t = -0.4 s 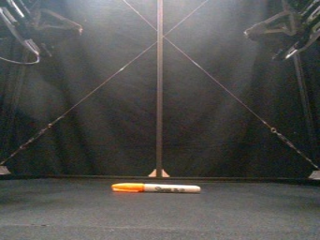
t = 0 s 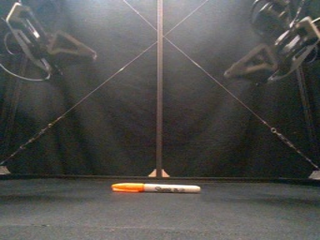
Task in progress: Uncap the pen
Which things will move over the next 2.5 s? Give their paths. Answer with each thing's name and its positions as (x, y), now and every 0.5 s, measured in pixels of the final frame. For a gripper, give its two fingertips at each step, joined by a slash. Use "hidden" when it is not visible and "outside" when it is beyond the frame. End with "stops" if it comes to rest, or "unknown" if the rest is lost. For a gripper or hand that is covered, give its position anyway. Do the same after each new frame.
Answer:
marker pen with orange cap: (156, 188) (156, 188) (156, 188) (152, 170) (148, 148) (146, 135)
robot's left gripper: (84, 53)/(84, 53) (96, 99)/(87, 86) (101, 108)/(91, 96) (112, 113)/(104, 101) (121, 128)/(115, 120) (120, 132)/(115, 125)
robot's right gripper: (230, 73)/(230, 73) (202, 127)/(194, 134) (187, 165)/(182, 166) (184, 166)/(182, 166) (179, 129)/(177, 131) (174, 124)/(173, 127)

